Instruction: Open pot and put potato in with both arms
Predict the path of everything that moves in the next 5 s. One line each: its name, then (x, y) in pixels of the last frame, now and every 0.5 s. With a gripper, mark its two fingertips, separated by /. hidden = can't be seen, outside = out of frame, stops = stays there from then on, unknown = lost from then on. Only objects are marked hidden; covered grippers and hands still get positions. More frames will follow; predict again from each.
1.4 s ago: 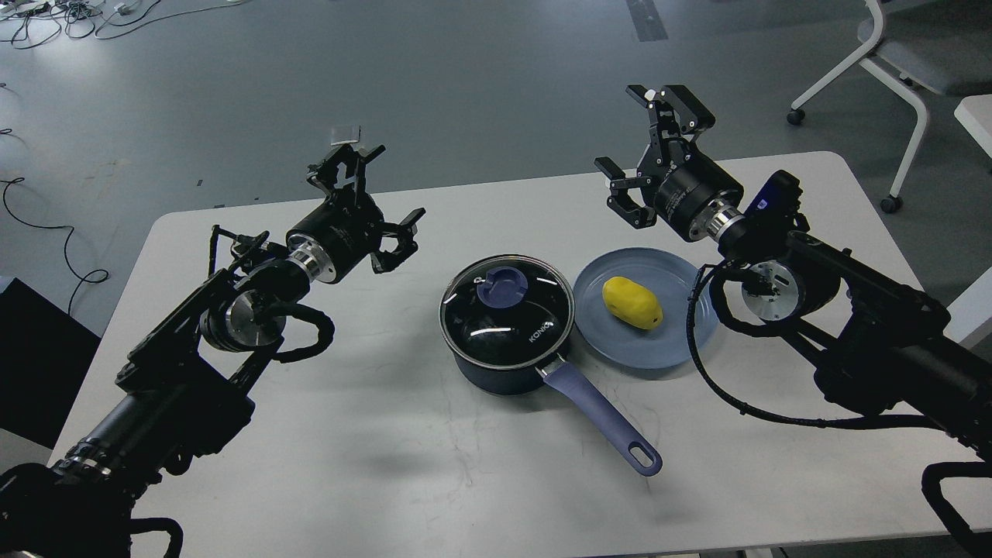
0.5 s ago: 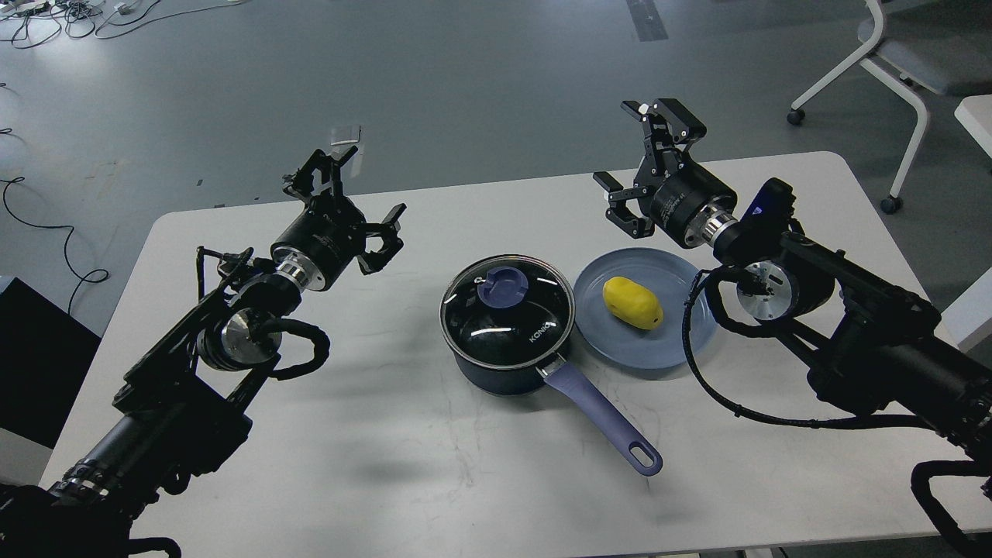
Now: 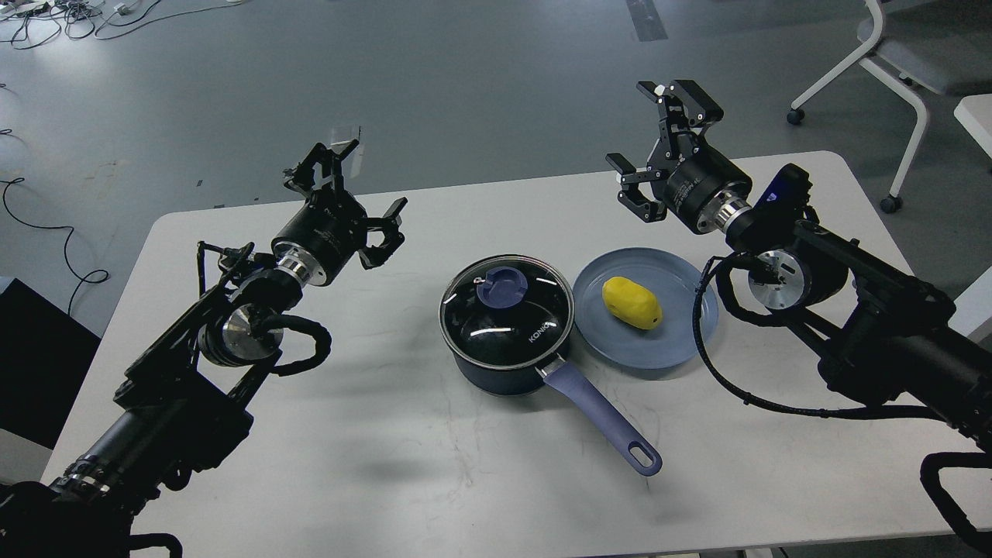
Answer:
glass lid with blue knob: (507, 308) (507, 308) (507, 308) (507, 308) (507, 308) (507, 308) (507, 308) (507, 308) (512, 311) (509, 310) (459, 244)
robot's left gripper: (351, 139)/(399, 190) (329, 121)/(381, 171) (326, 80)/(324, 132) (487, 193)/(433, 161) (560, 297)/(512, 248) (545, 297)/(497, 256) (546, 299)/(498, 259) (545, 314)/(497, 275) (543, 304)/(513, 280) (525, 298)/(503, 280) (478, 230)/(454, 210)
robot's right gripper: (637, 83)/(606, 149) (645, 77)/(613, 144) (709, 49)/(667, 116) (730, 67)/(687, 131) (737, 73)/(694, 136) (742, 77)/(699, 140) (741, 78)/(699, 140) (743, 78)/(701, 141) stops

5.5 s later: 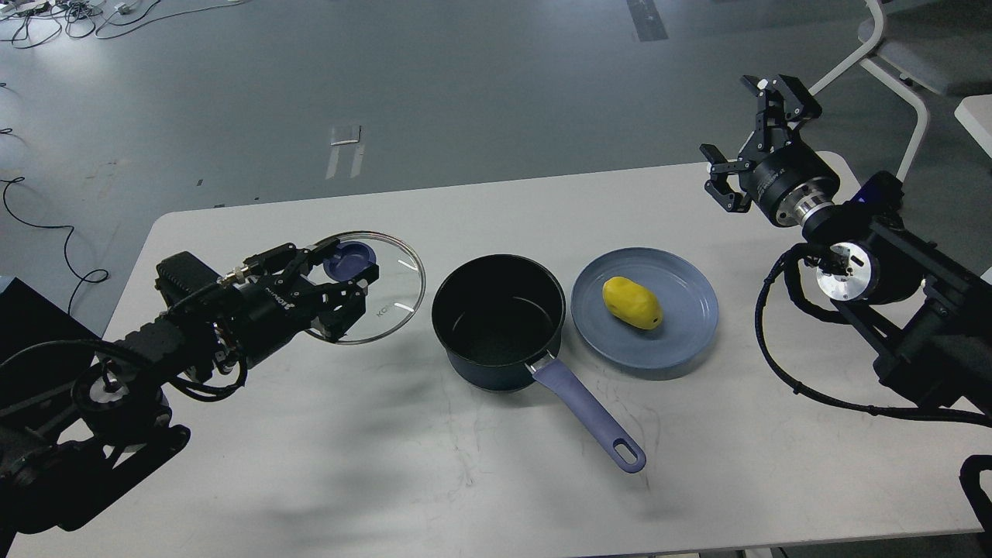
glass lid with blue knob: (361, 285) (334, 349) (347, 353) stops
yellow potato: (632, 302) (632, 302) (632, 302) (632, 302) (632, 302) (632, 302) (632, 301) (627, 290) (576, 280) (496, 296) (487, 313)
robot's left gripper: (373, 274)/(349, 258) (353, 333)/(326, 321) (368, 333)/(330, 321) (317, 217)/(276, 230) (236, 91)/(258, 155) (233, 99)/(256, 163) (223, 93)/(245, 158) (227, 97)/(246, 161) (233, 100)/(251, 164) (239, 98)/(258, 162) (252, 86)/(281, 153)
robot's right gripper: (742, 76)/(701, 139) (741, 80)/(702, 143) (740, 83)/(702, 146) (724, 83)/(692, 147) (628, 238)/(664, 233) (633, 305)/(670, 282) (612, 314)/(638, 295) (615, 306)/(631, 292) (561, 212)/(577, 194) (461, 318)/(493, 274) (462, 249)/(501, 221)

